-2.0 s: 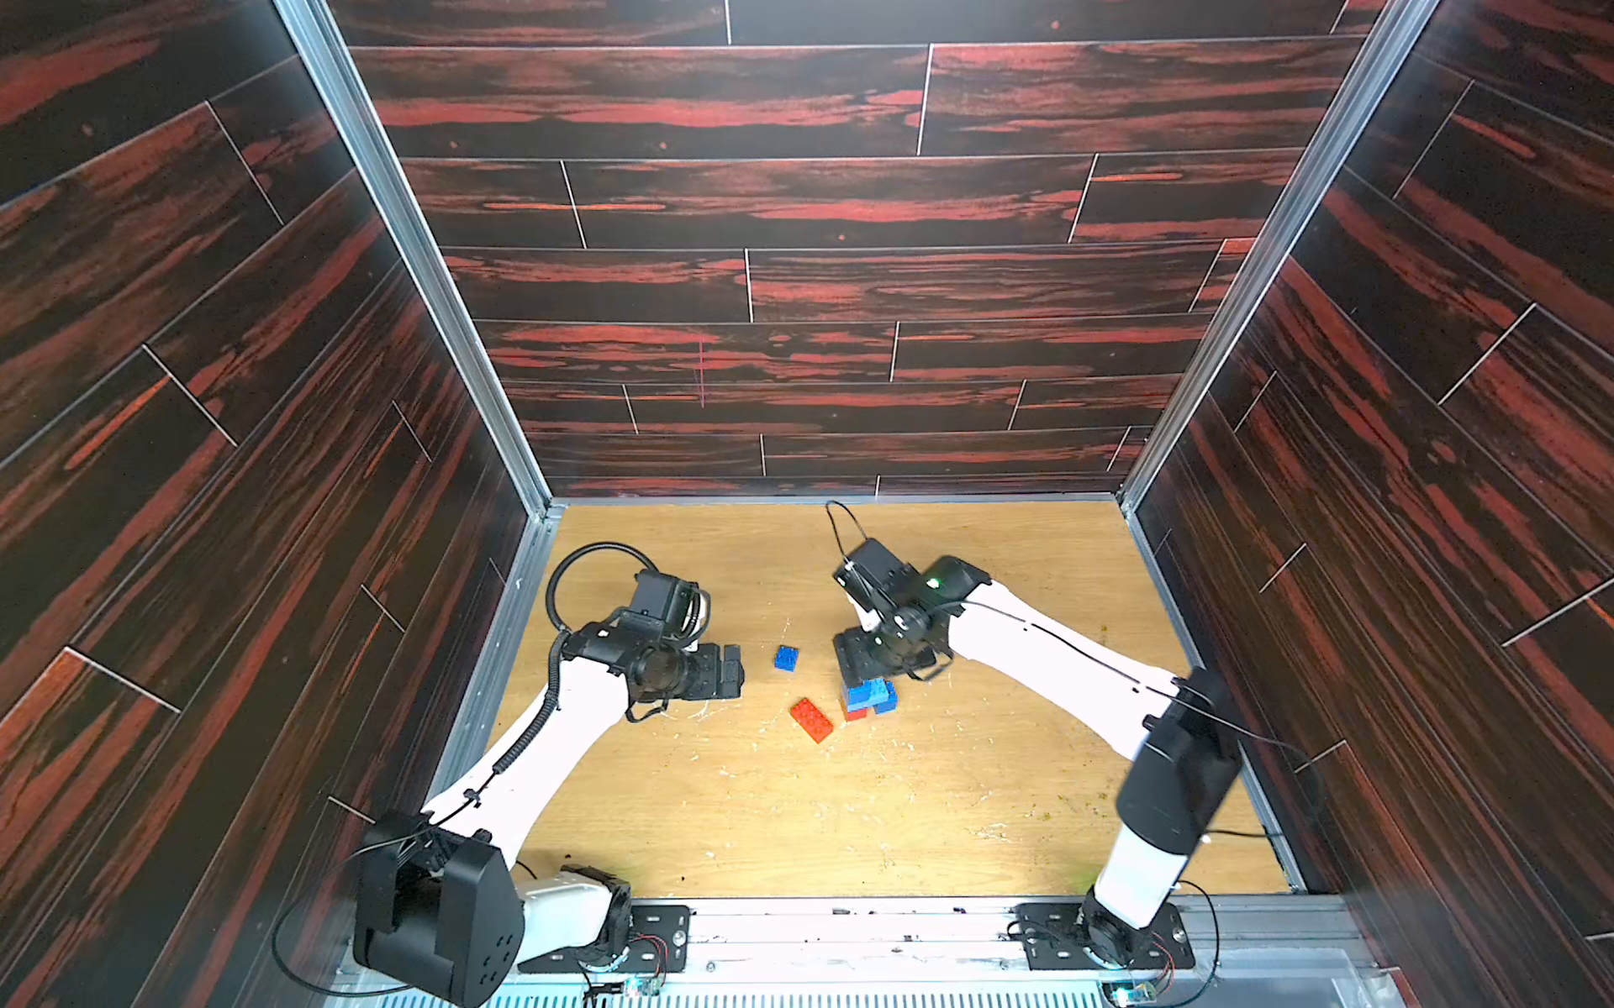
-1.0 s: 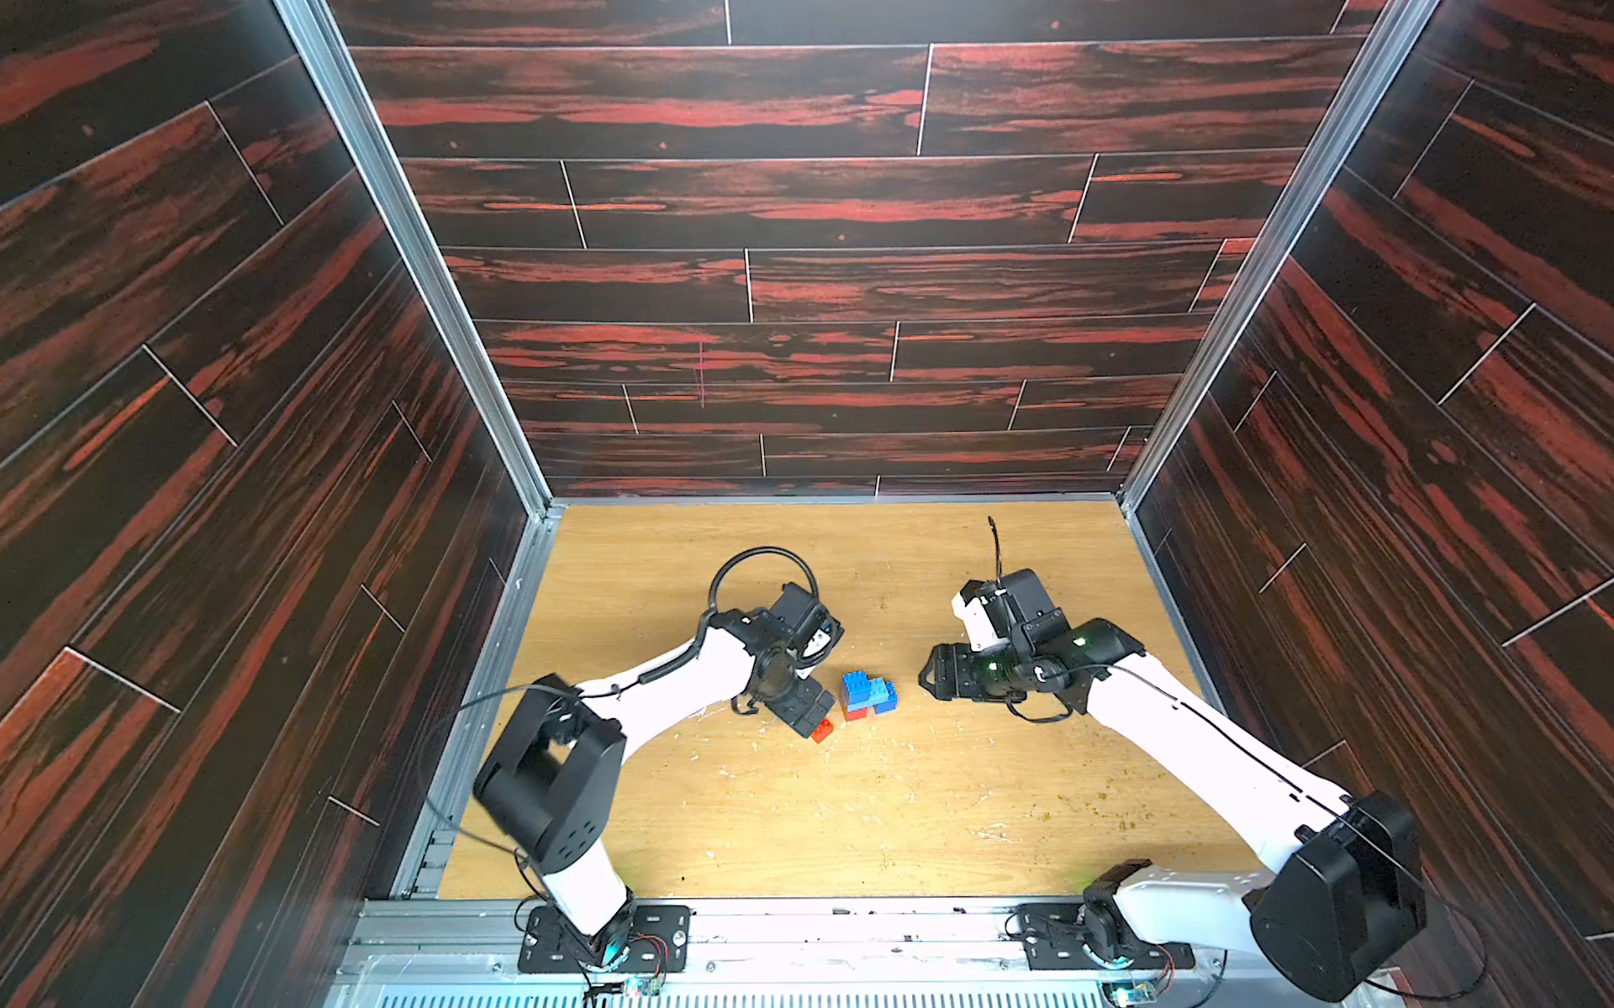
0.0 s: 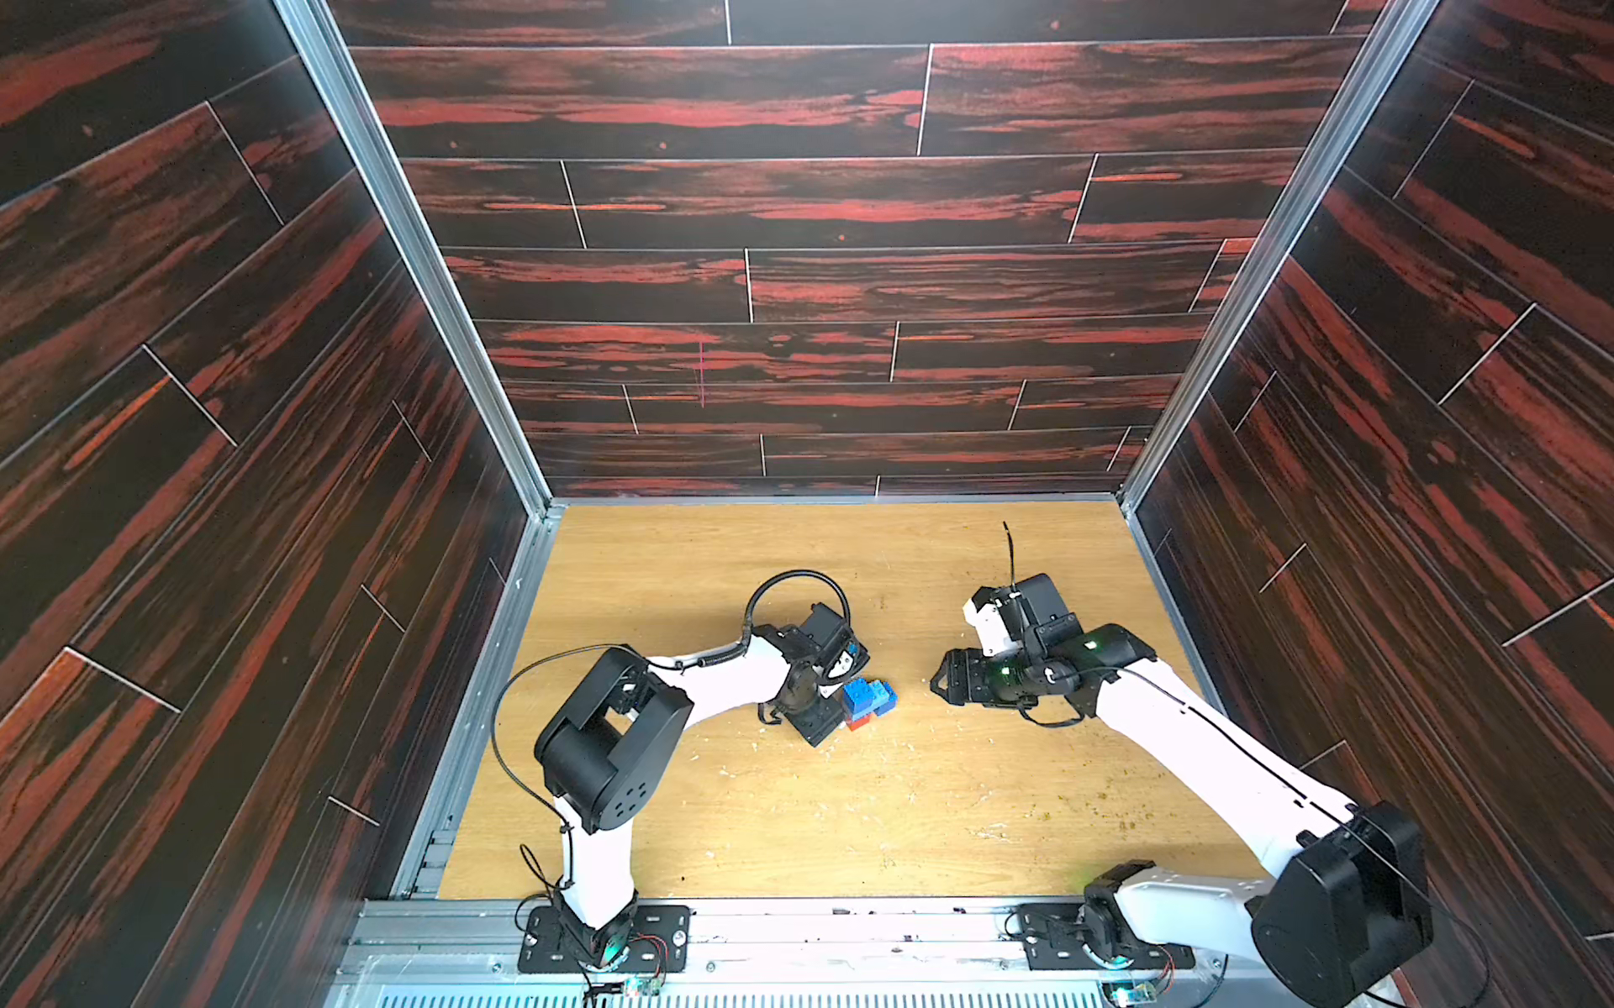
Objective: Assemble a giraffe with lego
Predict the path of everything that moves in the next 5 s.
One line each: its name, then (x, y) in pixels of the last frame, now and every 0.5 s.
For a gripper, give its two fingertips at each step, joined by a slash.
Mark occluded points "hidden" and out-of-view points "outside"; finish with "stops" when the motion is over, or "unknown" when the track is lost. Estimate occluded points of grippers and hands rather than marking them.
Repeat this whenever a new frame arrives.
robot's left gripper: (801, 702)/(829, 732) (772, 712)/(806, 733) (754, 721)/(796, 723) (751, 734)/(794, 734) (725, 723)/(787, 722) (693, 694)/(758, 694) (688, 686)/(753, 688) (675, 683)/(740, 683) (637, 679)/(704, 668) (625, 702)/(691, 689) (628, 703)/(693, 687)
robot's right gripper: (931, 686)/(973, 690) (933, 688)/(974, 692) (909, 731)/(953, 727) (888, 741)/(933, 734) (870, 733)/(916, 726) (858, 722)/(904, 723) (853, 719)/(900, 724) (834, 725)/(882, 724) (766, 715)/(827, 707) (732, 728)/(793, 716) (738, 737)/(795, 728)

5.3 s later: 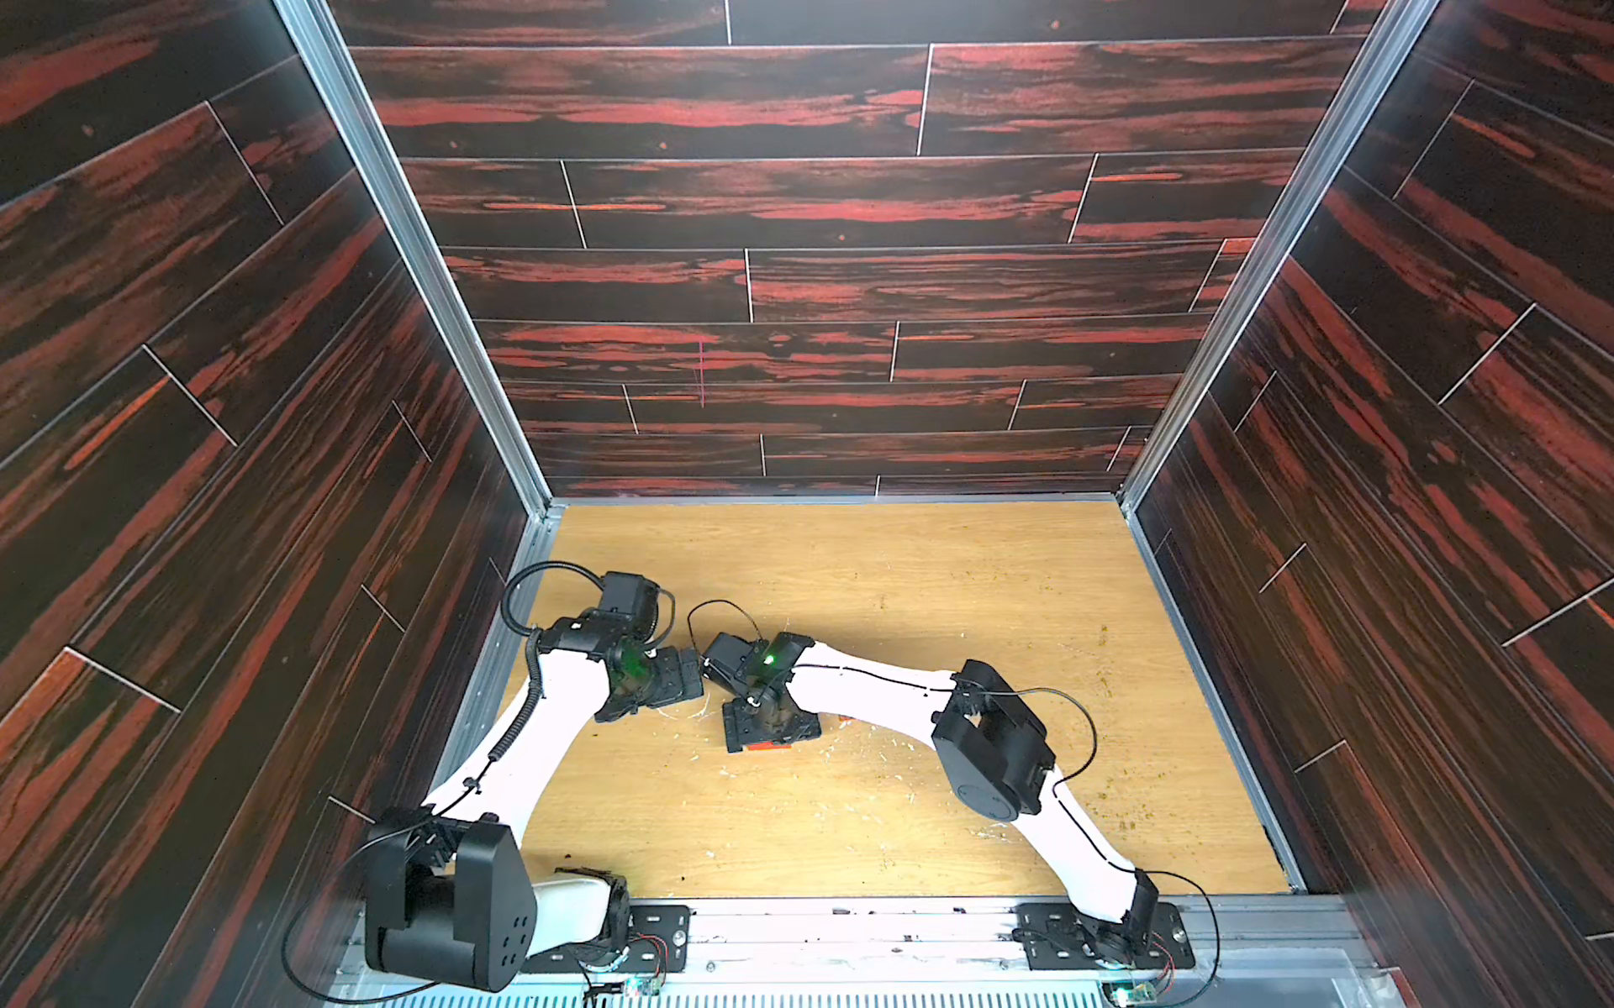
long red lego brick: (769, 736) (774, 736) (795, 717) (816, 699) (837, 680) stops
robot's right gripper: (741, 741)/(795, 732) (758, 739)/(797, 732) (761, 711)/(802, 702) (791, 683)/(833, 675) (813, 685)/(854, 676) stops

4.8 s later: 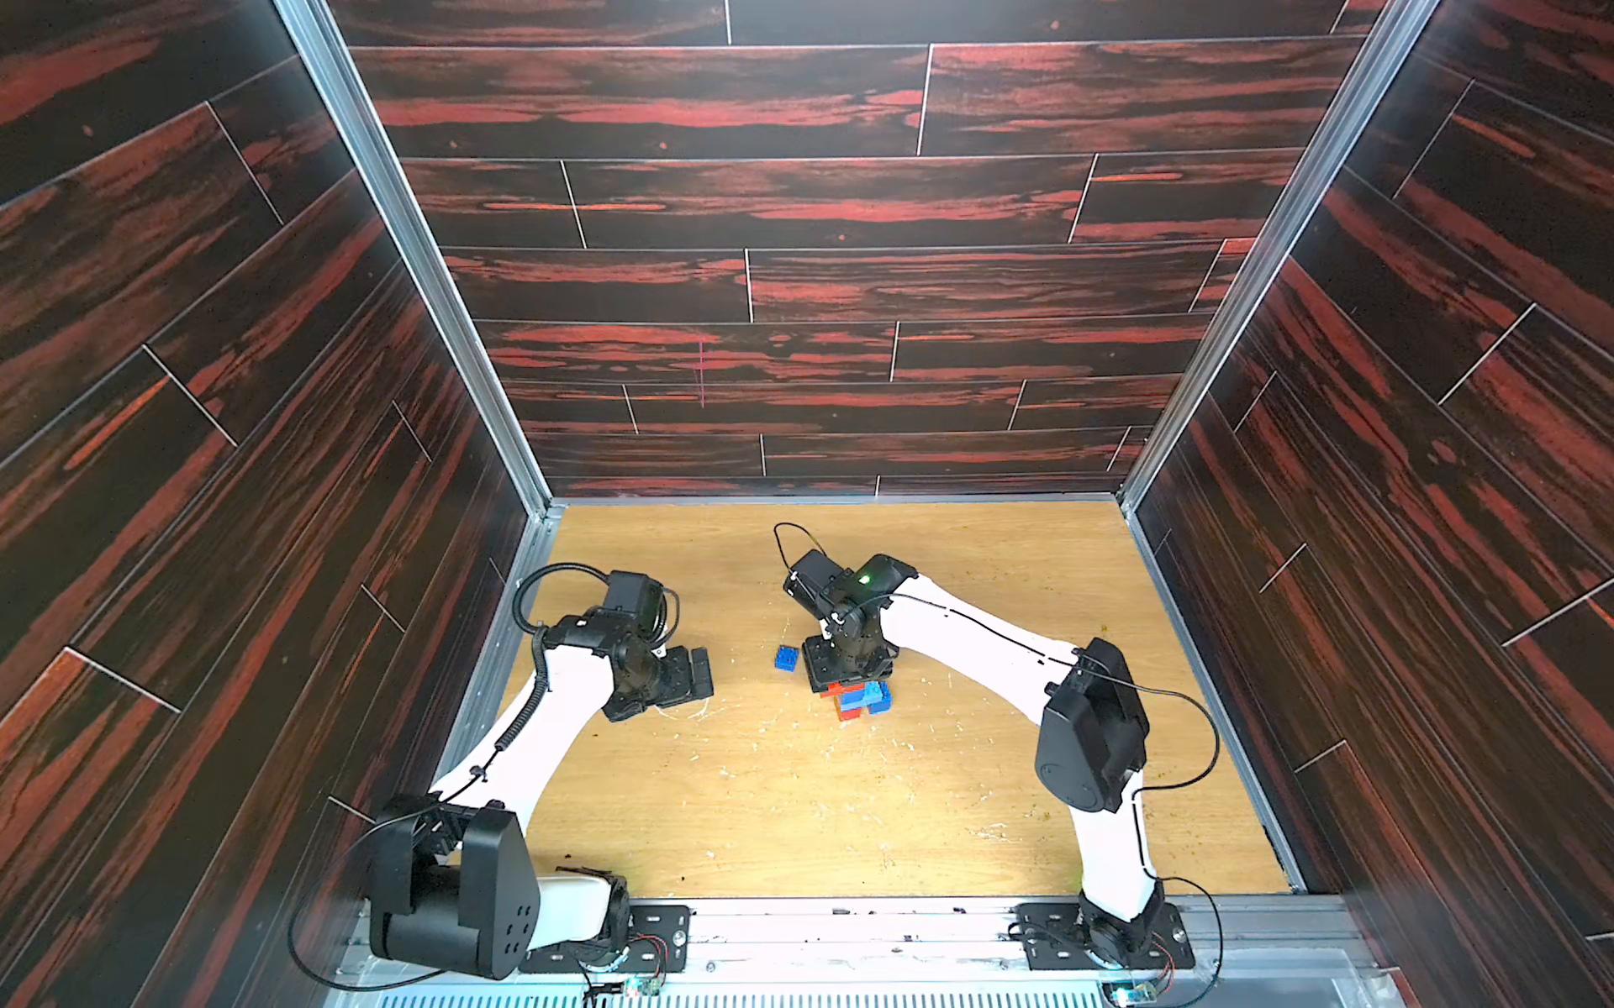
small blue lego brick: (787, 658) (787, 658) (787, 658) (787, 658) (787, 658) (787, 658) (787, 658) (783, 658) (771, 677) (766, 715) (784, 759)
robot's left gripper: (648, 704)/(711, 687) (648, 704)/(711, 687) (648, 704)/(711, 687) (650, 704)/(712, 688) (682, 692)/(743, 683) (727, 655)/(780, 654) (755, 646)/(805, 651) (762, 656)/(799, 661) (771, 661)/(790, 662) (754, 727)/(775, 727) (773, 759)/(795, 757)
robot's right gripper: (817, 687)/(857, 679) (819, 688)/(859, 679) (818, 695)/(864, 684) (814, 683)/(870, 670) (843, 675)/(904, 663) (890, 677)/(950, 672) (900, 677)/(959, 674) (899, 677)/(957, 675) (898, 680)/(956, 677) (903, 696)/(962, 692) (905, 699)/(966, 694)

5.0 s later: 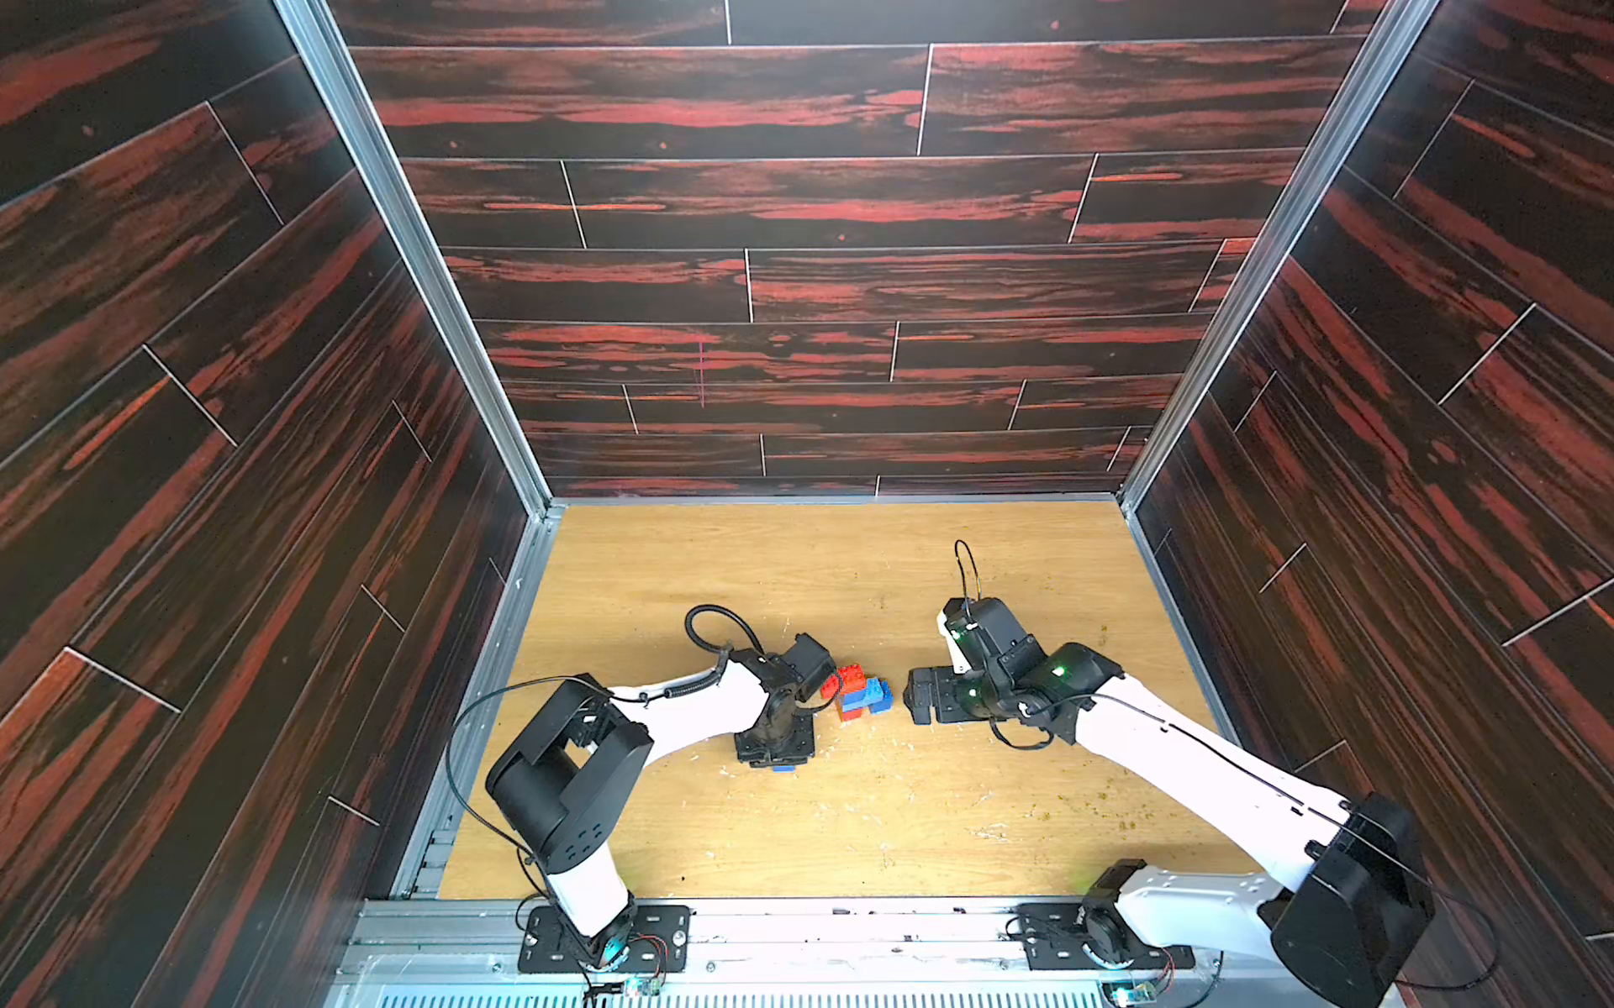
robot's left gripper: (773, 759)/(795, 757) (767, 759)/(809, 755) (724, 735)/(785, 730) (666, 703)/(734, 699) (638, 695)/(705, 685) (644, 697)/(711, 687) stops
robot's right gripper: (905, 699)/(966, 694) (894, 714)/(955, 705) (849, 747)/(907, 735) (786, 747)/(842, 738) (761, 753)/(814, 746) (760, 755)/(803, 752) (768, 758)/(801, 756) (774, 757)/(798, 755) (774, 756)/(802, 754) (779, 755)/(799, 753) (791, 751)/(811, 746)

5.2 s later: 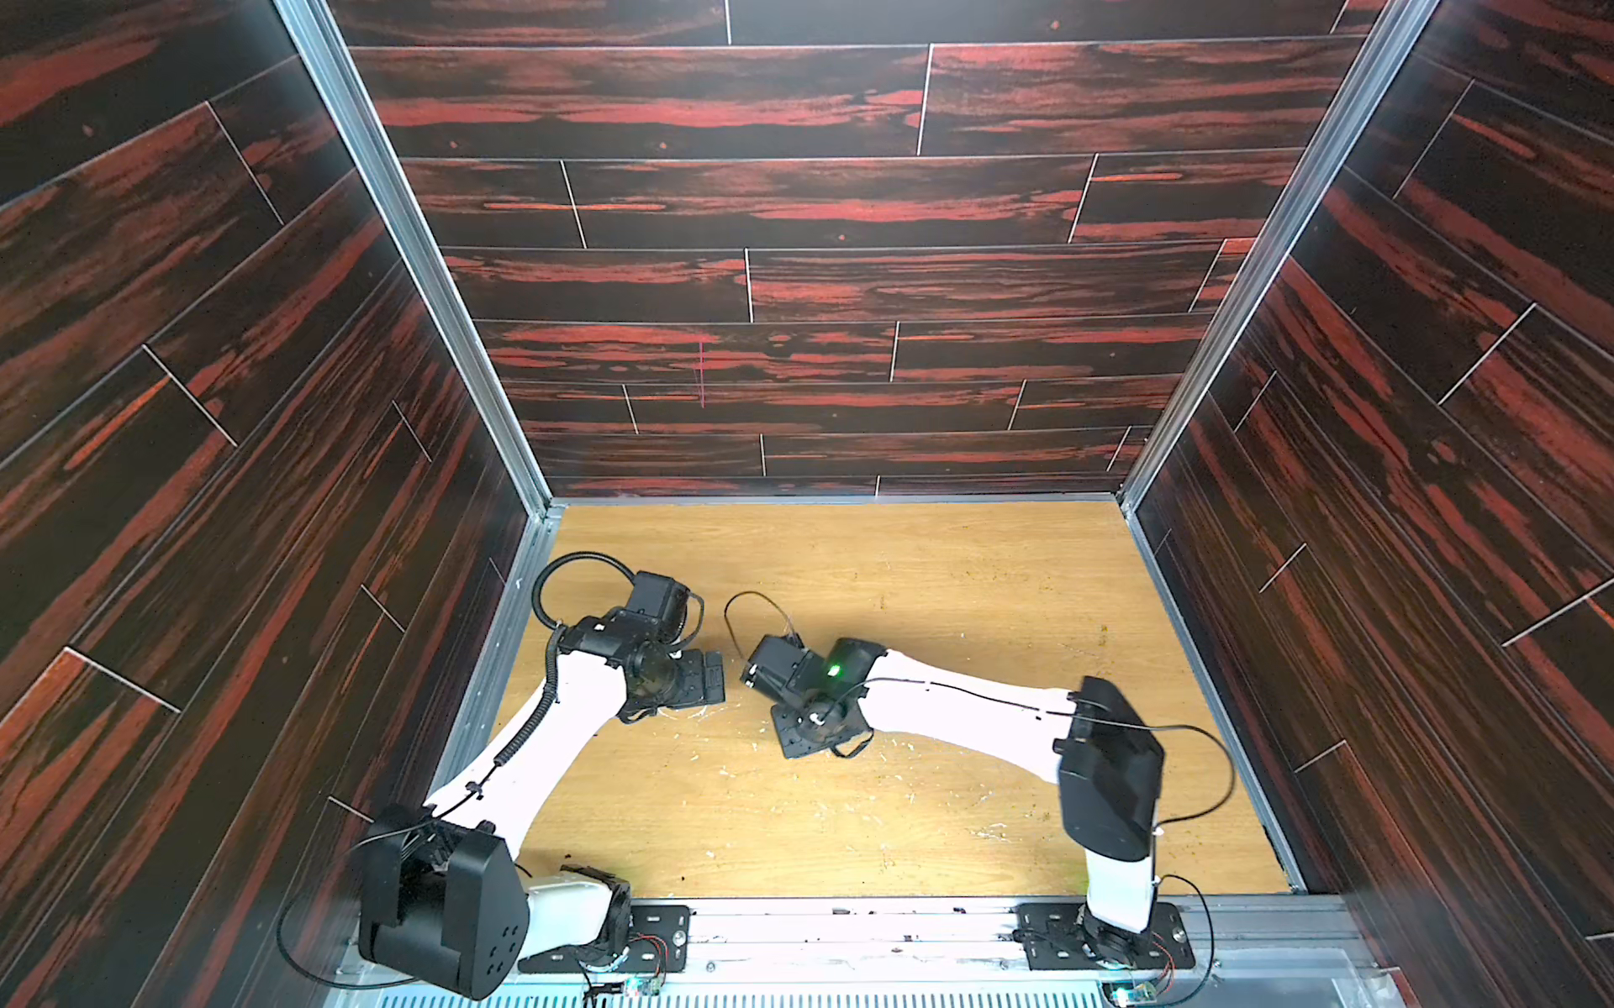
robot's right gripper: (796, 737)/(817, 731) (833, 687)/(853, 681) (850, 669)/(870, 661) (849, 666)/(868, 658) (849, 666)/(868, 660) (846, 659)/(865, 652) (843, 664)/(862, 657) stops

